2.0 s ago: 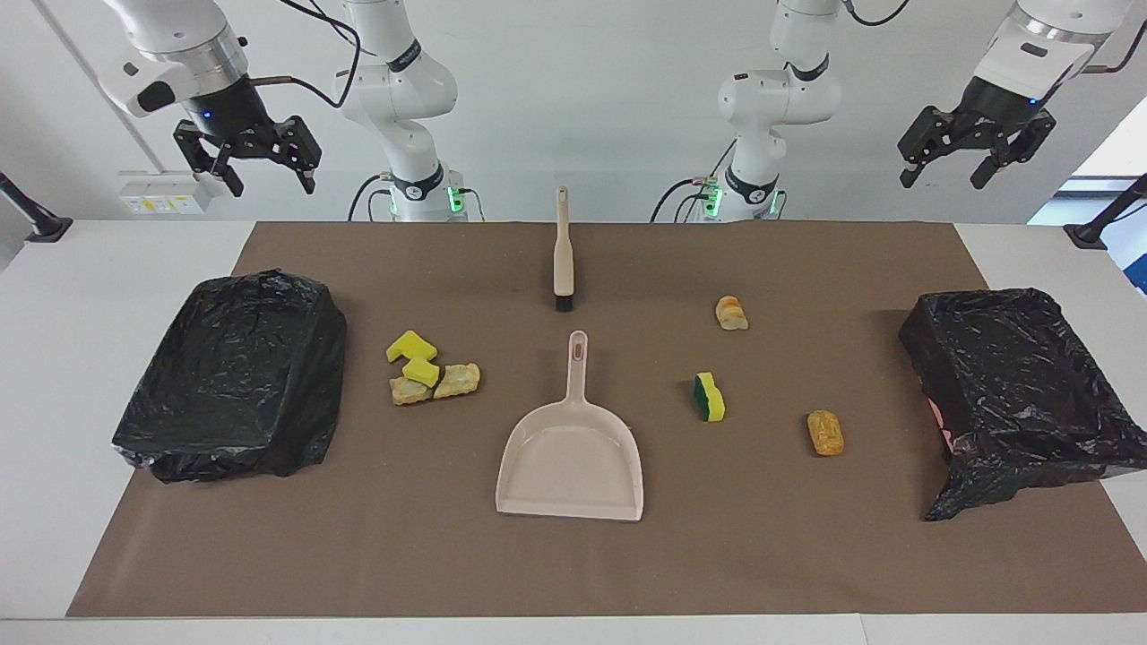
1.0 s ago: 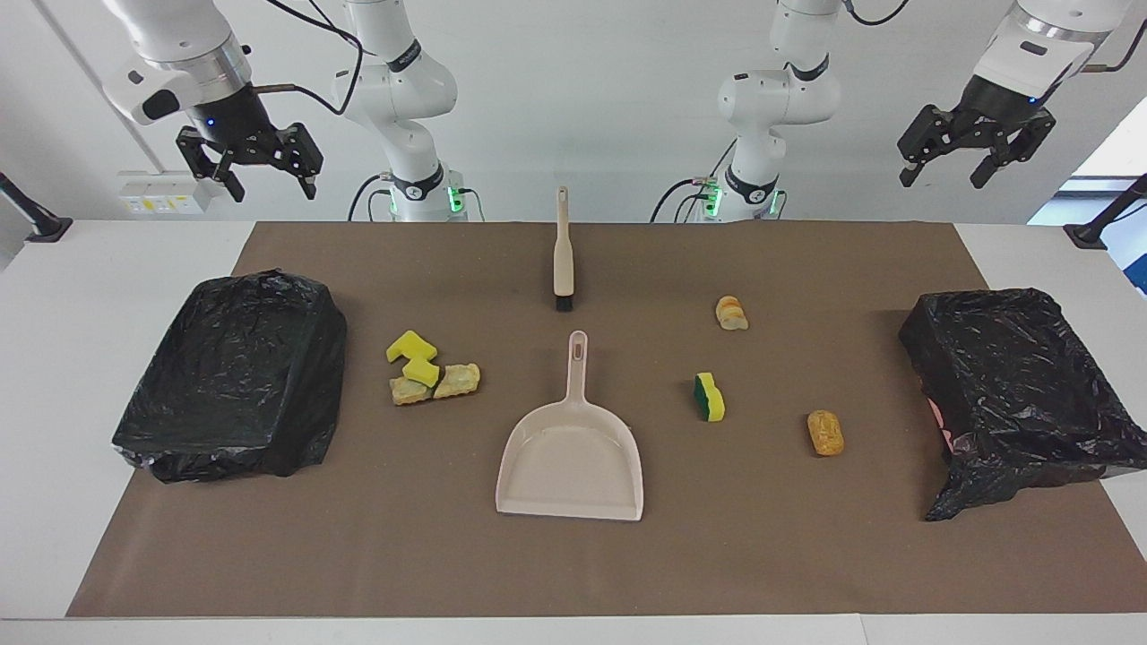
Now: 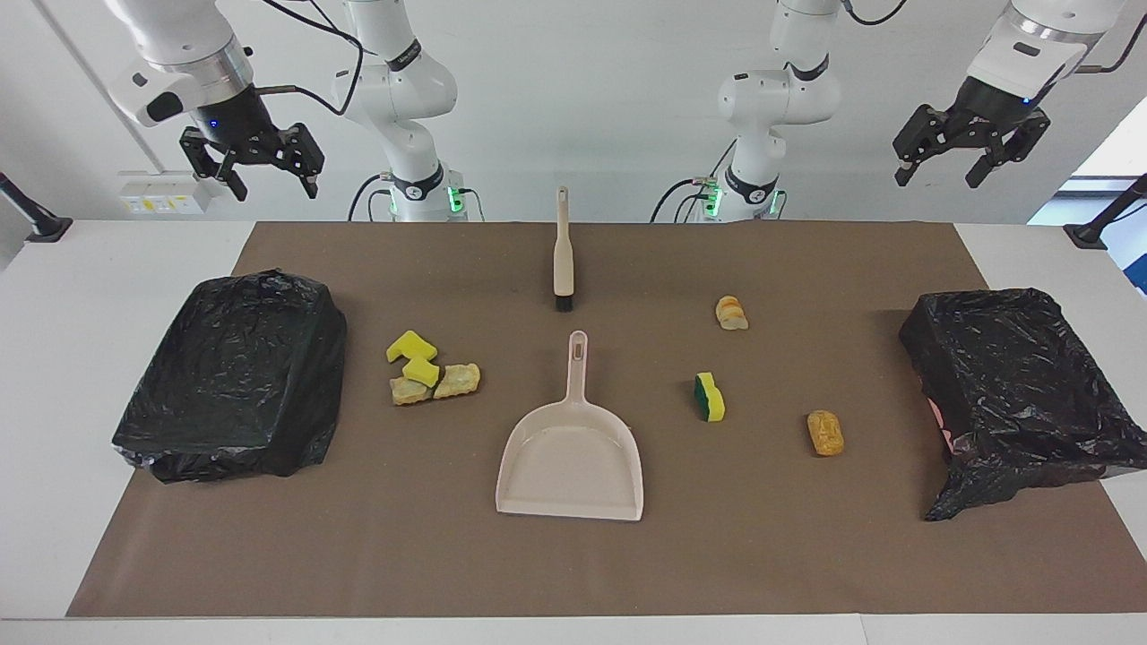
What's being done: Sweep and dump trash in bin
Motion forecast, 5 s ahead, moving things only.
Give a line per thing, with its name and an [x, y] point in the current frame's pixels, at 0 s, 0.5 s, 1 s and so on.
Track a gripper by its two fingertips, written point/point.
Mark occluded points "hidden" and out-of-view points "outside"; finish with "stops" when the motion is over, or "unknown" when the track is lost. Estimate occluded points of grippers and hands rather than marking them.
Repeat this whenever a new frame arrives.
beige hand brush: [563, 254] [563, 254] [563, 254] [563, 254] [563, 254] [563, 254] [563, 254] [563, 254] [563, 255] [625, 270] [732, 327]
robot's left gripper: [903, 181]/[969, 182] [867, 179]/[932, 183] [784, 187]/[845, 194] [678, 217]/[732, 220] [606, 217]/[654, 220] [555, 230]/[597, 234] [548, 227]/[588, 231] [546, 223]/[578, 226] [558, 225]/[569, 226] [613, 238]/[625, 236] [708, 287]/[721, 284]
robot's right gripper: [246, 197]/[312, 195] [246, 199]/[311, 197] [248, 200]/[313, 198] [247, 220]/[312, 218] [247, 227]/[313, 224] [258, 223]/[321, 223] [273, 224]/[335, 225] [274, 224]/[335, 225] [273, 224]/[335, 225] [277, 228]/[341, 228] [377, 296]/[438, 300]

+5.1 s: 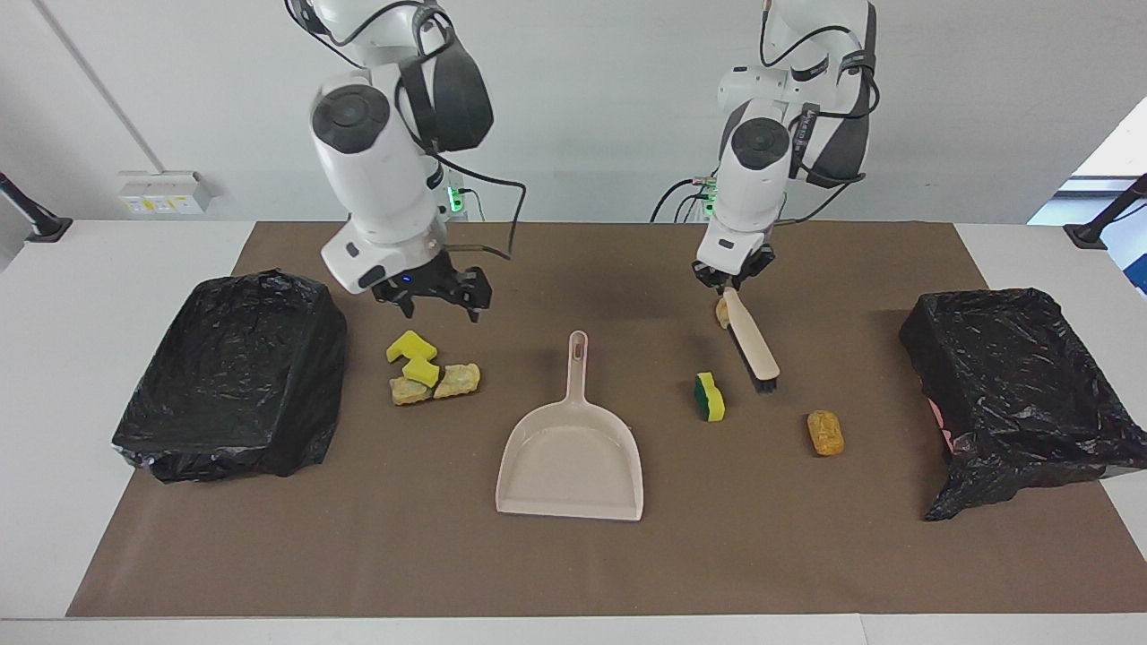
beige hand brush: [746, 335] [851, 378] [881, 406] [829, 401] [769, 382] [776, 354] [771, 310] [746, 270] [712, 259] [710, 277] [737, 328]
beige dustpan: [572, 448] [572, 448] [572, 448] [572, 448] [572, 448] [572, 448] [587, 446] [568, 414] [558, 381] [571, 374] [592, 369]
orange-brown bread roll: [824, 432] [824, 432] [823, 431] [802, 425] [742, 407] [729, 403] stops
tan crusty bread piece: [731, 314] [731, 314] [731, 314] [731, 314] [731, 314] [731, 314] [731, 314] [731, 314] [731, 314] [729, 320] [711, 351]
robot's left gripper: [719, 292]/[732, 288] [836, 339]/[850, 337] [864, 365]/[879, 365] [819, 361]/[834, 363] [759, 338]/[772, 342] [764, 316]/[778, 315] [738, 284]/[748, 277] [713, 252]/[721, 243] [674, 245]/[681, 237] [686, 283]/[693, 274] [710, 307]/[720, 302]
robot's right gripper: [396, 306]/[457, 310] [515, 348]/[570, 351] [558, 376]/[609, 376] [554, 375]/[604, 376] [556, 367]/[602, 368] [553, 372]/[592, 373] [567, 371]/[584, 370] [516, 349]/[532, 340] [479, 345]/[488, 330] [510, 349]/[516, 335] [519, 346]/[525, 333]

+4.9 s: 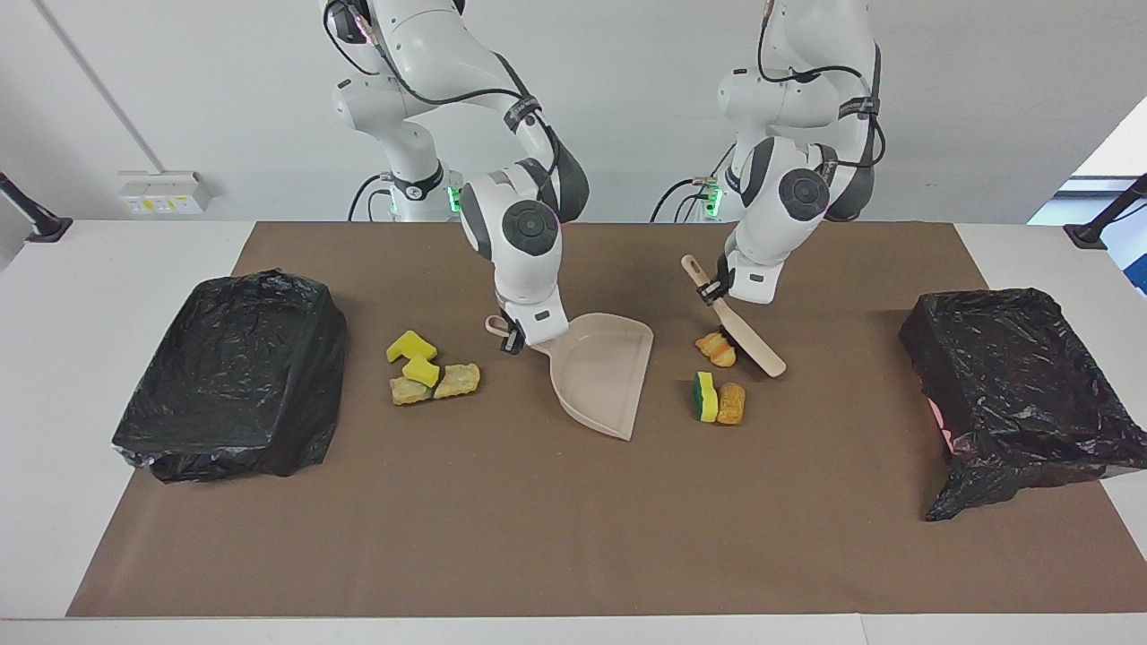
beige hand brush: [740, 324] [725, 346] [679, 341] [649, 332] [680, 360] [726, 399] [724, 406] [659, 391] [651, 363] [654, 347] [666, 311]
yellow and green sponge: [706, 396] [691, 401] [648, 417] [638, 429] [634, 434] [634, 434] [632, 432] [605, 411] [595, 405] [593, 407] [577, 412]
orange-brown bread roll: [729, 403] [716, 408] [670, 414] [660, 415] [656, 416] [656, 416] [650, 413] [586, 385] [586, 383] [584, 384] [570, 389]
tan crusty bread piece: [715, 349] [695, 359] [662, 358] [635, 353] [624, 351] [624, 351] [624, 351] [624, 351] [624, 351] [623, 352] [613, 358]
robot's left gripper: [707, 303]/[717, 297] [708, 312]/[720, 311] [674, 307]/[686, 309] [630, 291]/[642, 295] [673, 315]/[686, 318] [734, 368]/[747, 372] [714, 377]/[727, 384] [667, 347]/[678, 354] [676, 320]/[688, 326] [659, 301]/[673, 303] [654, 274]/[667, 273]

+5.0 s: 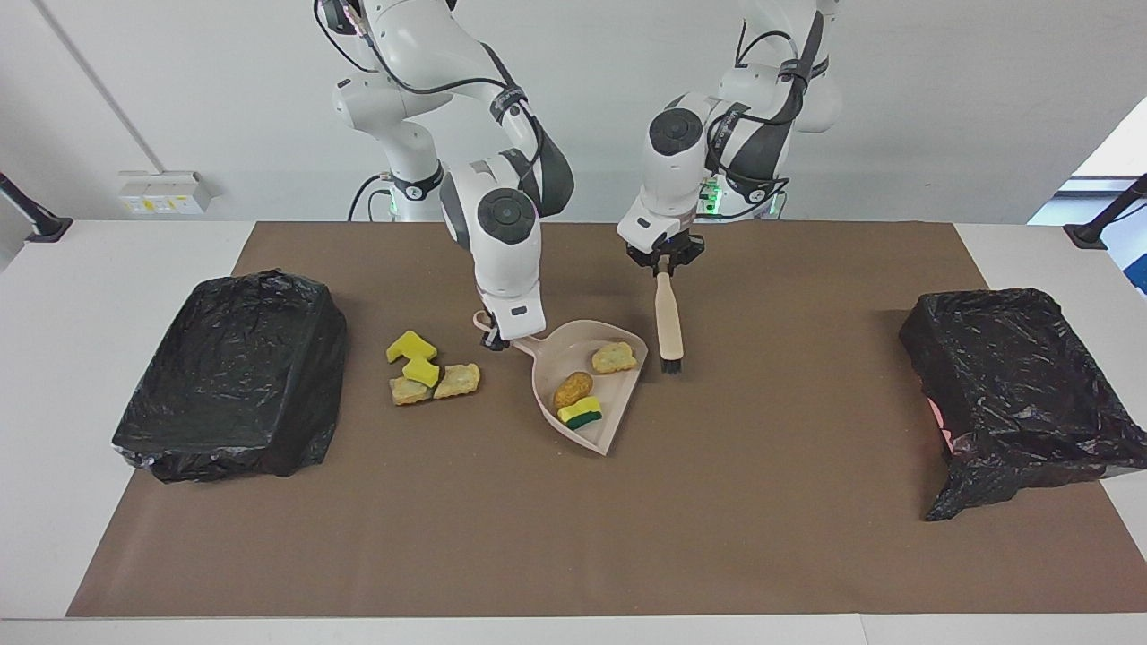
beige hand brush: [667, 312] [645, 278] [615, 254] stops
beige dustpan: [581, 378] [511, 375] [358, 336] [218, 307] [167, 321] [151, 324] [143, 324] [141, 320] [138, 286] [240, 305] [278, 315]
yellow and green sponge: [579, 412] [504, 413] [355, 375] [220, 341] [177, 353] [200, 351] [246, 348] [245, 348] [244, 354] hidden hidden
orange-brown bread roll: [572, 389] [499, 386] [347, 347] [208, 320] [163, 334] [179, 335] [221, 324] [275, 314] [279, 314] hidden hidden
tan crusty bread piece: [615, 358] [549, 354] [401, 310] [263, 282] [217, 299] [212, 299] [230, 300] [221, 303] [217, 309] hidden [217, 310]
robot's left gripper: [656, 274]/[668, 274] [626, 241]/[638, 240] [604, 224]/[615, 223] [603, 224]/[616, 223] [586, 241]/[626, 241] [628, 324]/[676, 325] [709, 371]/[765, 371] [809, 338]/[873, 334] [859, 236]/[925, 234] [877, 212]/[941, 212] [884, 207]/[951, 210]
robot's right gripper: [506, 345]/[514, 332] [425, 336]/[436, 322] [286, 308]/[298, 292] [130, 285]/[143, 270] [58, 295]/[72, 280] [34, 309]/[42, 293] [26, 330]/[25, 313] [24, 339]/[19, 322] outside [108, 267]/[119, 252] [263, 267]/[281, 256]

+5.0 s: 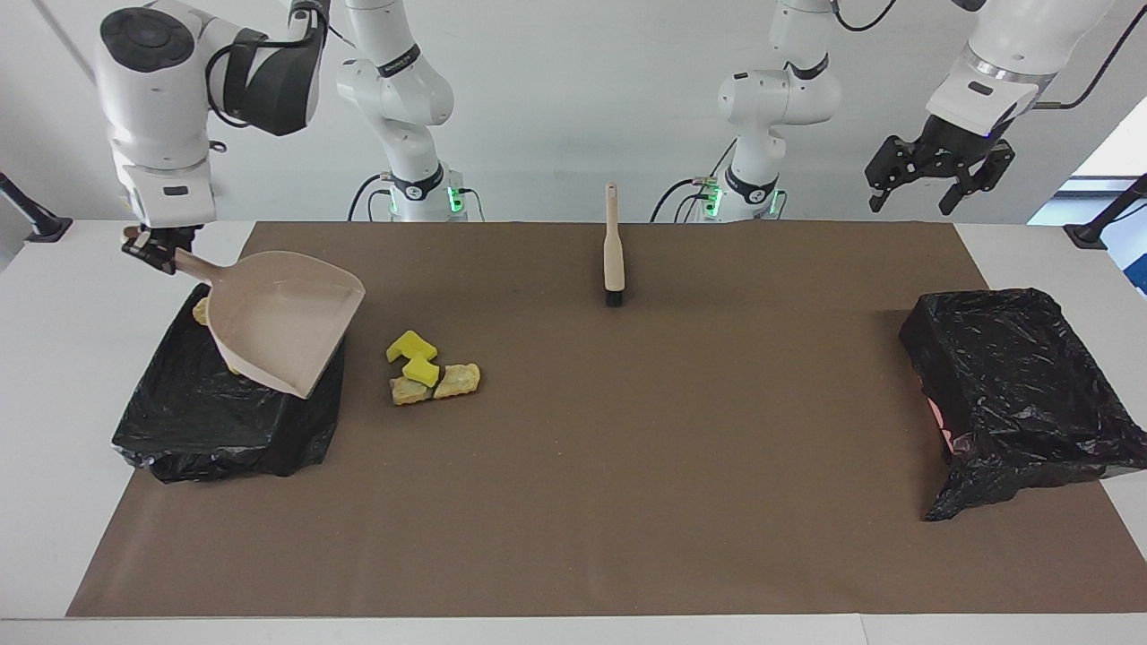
beige dustpan: [272, 314] [458, 358] [518, 392] [588, 420] [627, 431] stops
robot's left gripper: [884, 207]/[951, 210] [889, 207]/[957, 210] [888, 206]/[956, 210] [889, 206]/[957, 209] [889, 206]/[957, 209] [889, 206]/[957, 209] [890, 206]/[958, 209] [884, 217]/[953, 221] [811, 281]/[879, 292] [738, 340]/[801, 350] [644, 365]/[699, 373]
robot's right gripper: [258, 267]/[276, 256] [425, 277]/[444, 273] [536, 332]/[554, 331] [606, 351]/[623, 350] [610, 358]/[627, 357] [609, 362]/[640, 359] [586, 340]/[637, 337] [587, 257]/[639, 253] [593, 214]/[640, 209] [587, 208]/[630, 204] [588, 217]/[628, 212]

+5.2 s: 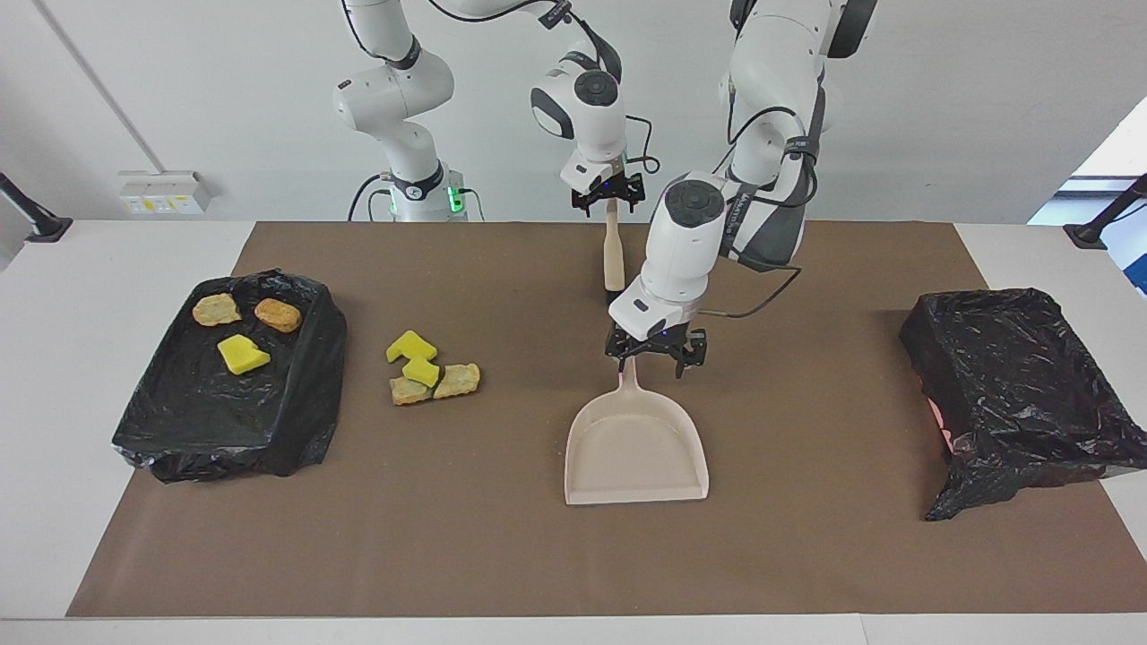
beige hand brush: [613, 251] [613, 251] [609, 247] [562, 236] [476, 246] [384, 284] [368, 313] [392, 348] [427, 344] [500, 325] [541, 312]
beige dustpan: [634, 435] [634, 435] [634, 435] [634, 436] [636, 437] [646, 411] [639, 402] [607, 373] [601, 361] [599, 351] [606, 344]
yellow sponge piece: [410, 346] [410, 346] [410, 346] [410, 346] [410, 346] [410, 346] [411, 346] [418, 345] [450, 339] [530, 322] [581, 308]
small yellow sponge piece: [421, 371] [421, 371] [421, 371] [421, 371] [421, 371] [421, 371] [421, 371] [424, 370] [456, 360] [529, 343] [573, 328]
pale bread piece: [410, 391] [410, 391] [410, 391] [410, 391] [410, 391] [410, 391] [411, 391] [416, 389] [447, 380] [522, 363] [572, 349]
pale bread piece: [457, 380] [457, 380] [457, 380] [457, 380] [457, 380] [457, 380] [457, 380] [458, 380] [482, 375] [556, 361] [604, 353]
robot's left gripper: [626, 369]/[679, 375] [607, 367]/[657, 371] [609, 369]/[656, 372] [621, 374]/[638, 374] [649, 370]/[665, 375] [686, 349]/[700, 359] [673, 341]/[683, 354] [660, 332]/[667, 345] [651, 323]/[657, 335] [654, 316]/[660, 328] [663, 318]/[668, 330]
robot's right gripper: [591, 215]/[631, 211] [600, 218]/[619, 216] [603, 216]/[614, 215] [568, 195]/[580, 195] [484, 198]/[497, 199] [375, 241]/[389, 242] [361, 291]/[375, 291] [382, 304]/[396, 303] [447, 298]/[460, 297] [517, 277]/[529, 275] [540, 260]/[552, 257]

